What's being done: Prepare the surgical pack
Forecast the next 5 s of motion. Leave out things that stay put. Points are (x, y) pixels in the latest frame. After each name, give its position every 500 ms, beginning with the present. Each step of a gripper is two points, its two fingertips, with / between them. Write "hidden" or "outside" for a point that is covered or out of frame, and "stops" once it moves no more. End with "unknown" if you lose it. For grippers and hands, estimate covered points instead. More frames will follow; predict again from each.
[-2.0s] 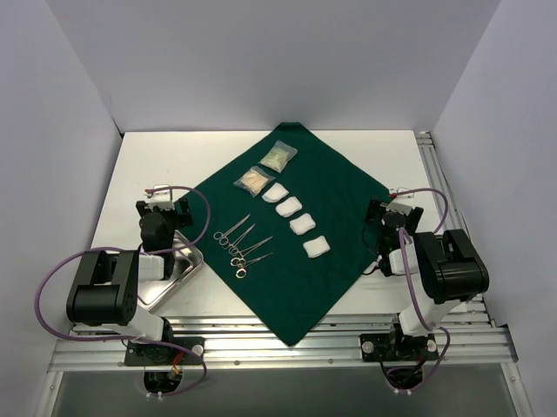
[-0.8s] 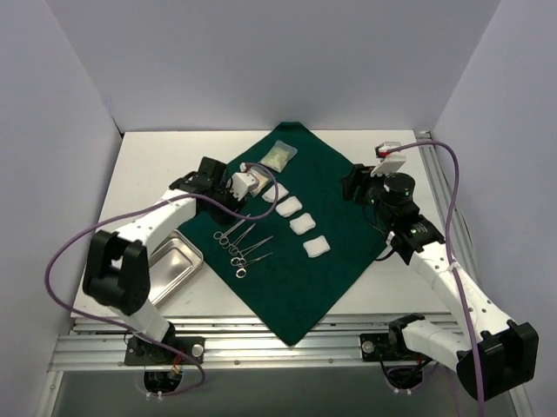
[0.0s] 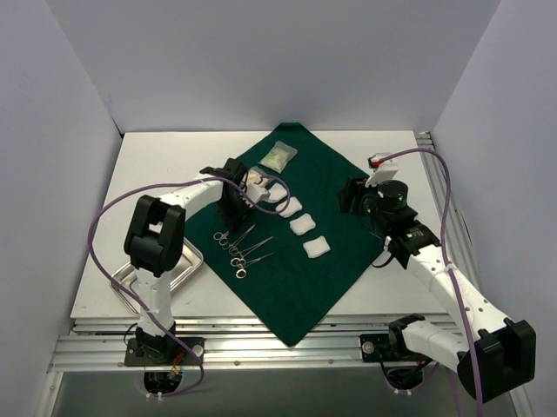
steel surgical scissors: (231, 230) (230, 229) (230, 229) (209, 236) (175, 250) (140, 264) (144, 269) (146, 273) (146, 274) hidden (146, 274)
robot's left gripper: (232, 229)/(236, 233) (231, 228)/(234, 231) (232, 229)/(233, 229) (231, 219)/(231, 219) (195, 206)/(195, 206) (140, 266)/(140, 266) (145, 271)/(145, 271) (146, 273)/(149, 276) (143, 234)/(150, 240) (224, 216)/(231, 223) (241, 224)/(246, 231)
robot's right gripper: (337, 193)/(357, 191) (336, 195)/(355, 193) (335, 196)/(355, 194) (335, 196)/(355, 194) (335, 195)/(355, 194) (327, 197)/(346, 194) (323, 196)/(342, 193) (322, 196)/(342, 193) (323, 191)/(343, 189) (328, 204)/(348, 202) (328, 212)/(348, 210)

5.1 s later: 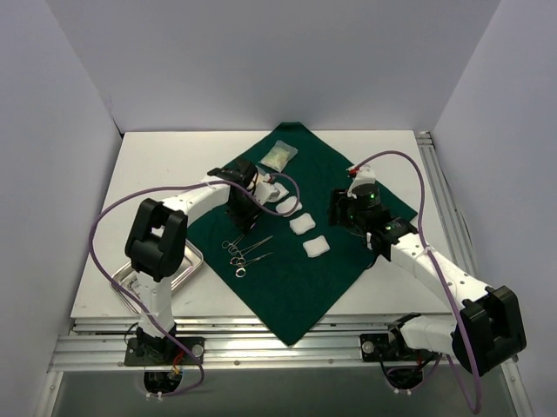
steel ring-handled forceps: (238, 239) (237, 239) (236, 238) (232, 234) (217, 229) (158, 231) (146, 275) (148, 279) (148, 278) (148, 278) hidden
robot's left gripper: (242, 227)/(247, 233) (241, 234)/(246, 239) (242, 235)/(242, 235) (238, 230)/(238, 230) (232, 223)/(232, 223) (159, 231)/(159, 231) (150, 272)/(150, 272) (150, 272)/(150, 272) (145, 265)/(153, 270) (191, 229)/(198, 238) (245, 239)/(252, 250)

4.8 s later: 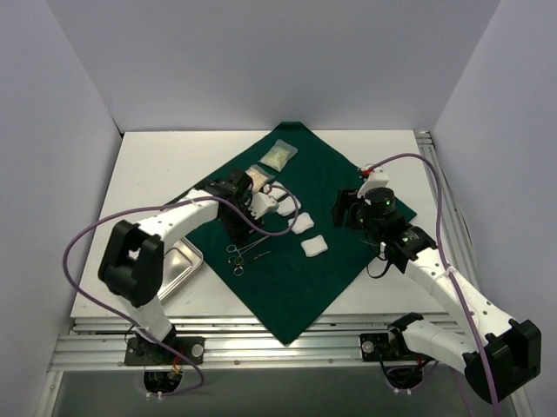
steel ring-handled forceps: (246, 248) (246, 248) (246, 248) (245, 246) (245, 244) (243, 241) (242, 238) (236, 228) (209, 220) (162, 238) (146, 276)
robot's left gripper: (237, 234)/(244, 244) (250, 236)/(256, 246) (251, 240)/(255, 247) (254, 245)/(254, 245) (252, 243)/(252, 243) (250, 238)/(250, 238) (249, 235)/(249, 235) (248, 228)/(248, 228) (228, 205)/(228, 205) (163, 245)/(163, 245) (149, 271)/(149, 271)

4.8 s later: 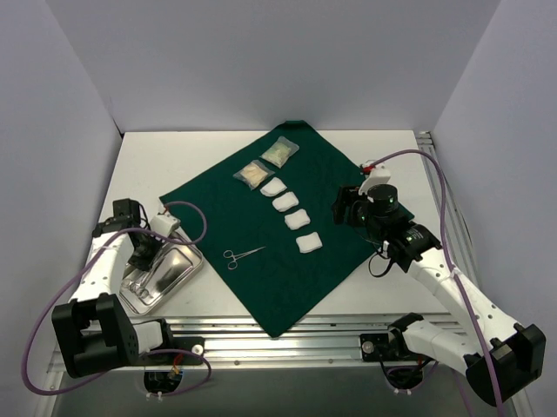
robot's left gripper: (150, 269)/(150, 269) (148, 270)/(148, 270) (145, 266)/(153, 272) (219, 228)/(226, 242) (249, 247)/(253, 255) (250, 250)/(252, 254) (247, 250)/(249, 254) (242, 249)/(244, 254) (241, 249)/(243, 254) (243, 249)/(246, 256) (246, 244)/(249, 251)
robot's right gripper: (332, 206)/(353, 205) (331, 205)/(352, 205) (330, 207)/(352, 206) (328, 214)/(350, 213) (333, 216)/(355, 215) stops

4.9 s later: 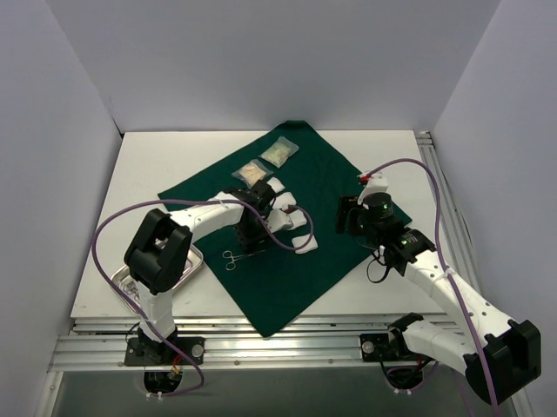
steel needle holder: (241, 258) (241, 258) (240, 257) (239, 255) (239, 255) (238, 255) (238, 254) (232, 247) (168, 262) (145, 273) (144, 279)
robot's left gripper: (246, 245)/(249, 252) (249, 247)/(252, 254) (249, 253)/(250, 256) (249, 254)/(249, 254) (248, 252)/(250, 256) (246, 251)/(248, 254) (247, 252)/(247, 252) (246, 247)/(246, 247) (177, 235)/(177, 235) (146, 266)/(146, 266) (148, 267)/(152, 269)
robot's right gripper: (336, 217)/(358, 216) (336, 217)/(358, 216) (336, 217)/(358, 216) (336, 218)/(358, 217) (337, 219)/(359, 217) (337, 218)/(360, 217) (338, 218)/(360, 217) (336, 220)/(359, 219) (332, 217)/(354, 216) (328, 211)/(350, 210) (325, 214)/(346, 215)

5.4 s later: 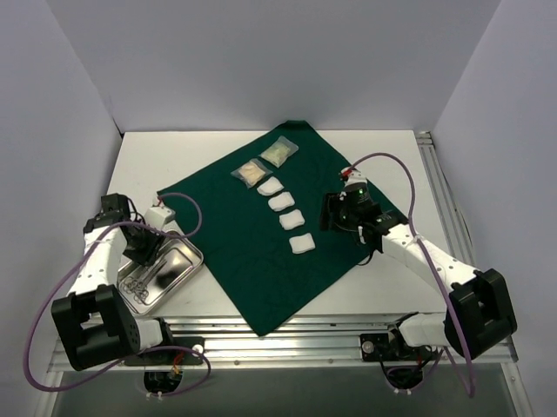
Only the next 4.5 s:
white gauze pad: (302, 243) (302, 243) (302, 243) (302, 243) (302, 242) (303, 239) (301, 236) (297, 230) (293, 224) (292, 221)
robot's left gripper: (145, 257)/(154, 262) (167, 229)/(176, 235) (183, 232)/(191, 239) stops
robot's right gripper: (319, 222)/(338, 222) (305, 235)/(321, 233) (303, 237)/(315, 236) (304, 239)/(314, 238) (303, 239)/(311, 238) (306, 239)/(308, 239) (299, 221)/(301, 220) (287, 212)/(289, 211) (296, 213)/(298, 213) (293, 216)/(302, 214)

